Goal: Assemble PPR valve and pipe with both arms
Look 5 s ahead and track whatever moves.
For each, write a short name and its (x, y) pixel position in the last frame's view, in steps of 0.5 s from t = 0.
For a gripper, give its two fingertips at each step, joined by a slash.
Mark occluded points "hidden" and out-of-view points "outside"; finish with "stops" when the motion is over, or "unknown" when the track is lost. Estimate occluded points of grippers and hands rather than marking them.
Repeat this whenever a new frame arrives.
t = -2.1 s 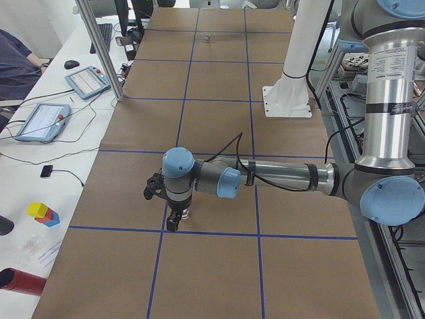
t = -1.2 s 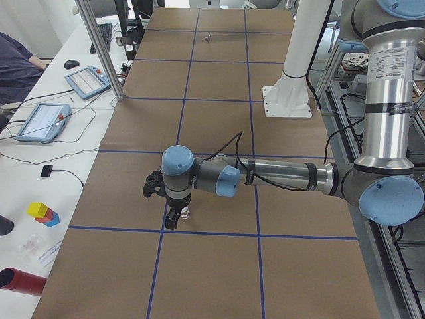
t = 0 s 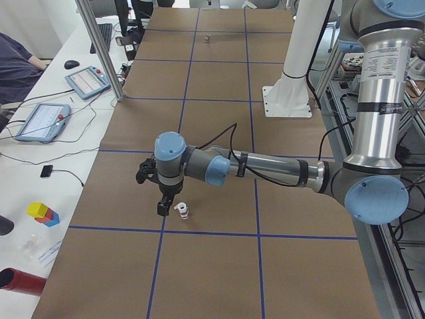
robot's left gripper: (166, 214)/(177, 194) (169, 204)/(178, 184) (175, 205)/(183, 186) (177, 212)/(184, 193) (180, 213)/(187, 194) (181, 215)/(188, 196) (181, 217)/(187, 198) (181, 218)/(187, 201) (181, 217)/(186, 203) stops

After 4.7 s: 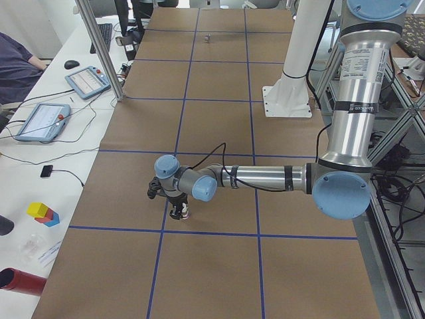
white PPR valve: (182, 211) (179, 203) (175, 193) (171, 137) (186, 92) (190, 87) (193, 88) (195, 91) stops
robot's left gripper: (181, 217)/(185, 204) (180, 213)/(183, 205) (171, 192)/(174, 184) (164, 135)/(166, 128) (185, 91)/(186, 86) (190, 86)/(191, 81) (194, 90)/(195, 85) (194, 93)/(196, 88) (195, 94)/(196, 89) (195, 95)/(197, 90) (194, 98)/(197, 89)

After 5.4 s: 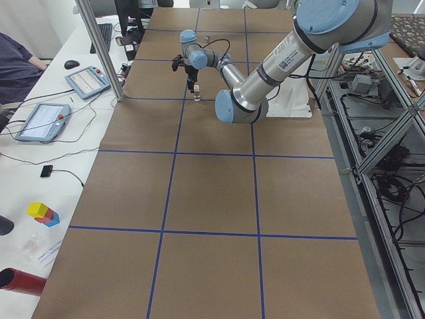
robot's left gripper: (193, 94)/(196, 84) (190, 85)/(193, 75) (184, 98)/(188, 86) (183, 101)/(188, 89) stops
robot's right gripper: (209, 5)/outside (208, 6)/(206, 0) (203, 19)/(202, 14) (205, 29)/(203, 24) (206, 34)/(204, 28) (207, 38)/(205, 32) (208, 39)/(206, 34) (208, 39)/(206, 35) (208, 40)/(207, 37) (208, 40)/(207, 38) (201, 36)/(201, 34)

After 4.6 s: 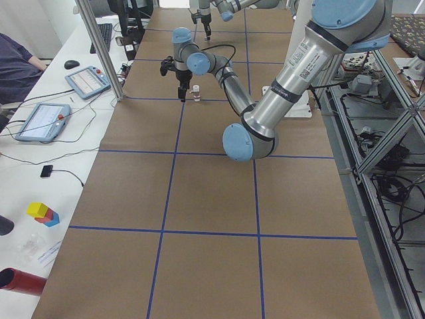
small metal pipe fitting: (208, 38) (199, 34) (193, 37) (192, 54) (194, 67) (195, 74) (193, 78) (192, 81) (193, 82) stops
robot's left gripper: (183, 102)/(188, 90) (183, 105)/(188, 93) (174, 122)/(182, 110) (165, 144)/(175, 131) (165, 150)/(175, 137) (165, 150)/(176, 136) (166, 153)/(176, 139) stops
robot's right gripper: (208, 40)/(207, 38) (199, 34)/(199, 33) (188, 29)/(188, 27) (190, 52)/(190, 49) (196, 68)/(197, 66) (195, 77)/(195, 74) (193, 79)/(193, 77) (192, 82)/(192, 79) stops

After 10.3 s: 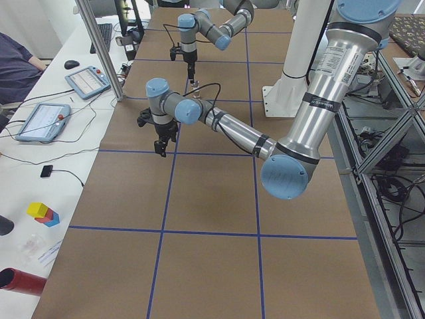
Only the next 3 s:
robot's left gripper: (164, 156)/(174, 142) (163, 153)/(173, 139) (162, 168)/(172, 153) (168, 201)/(180, 184) (177, 223)/(186, 201) (177, 229)/(187, 207) (178, 233)/(187, 210)
robot's right gripper: (189, 79)/(191, 70) (189, 48)/(190, 41) (194, 20)/(192, 13) (205, 7)/(202, 1) (204, 6)/(201, 0) (206, 6)/(204, 1) (206, 6)/outside

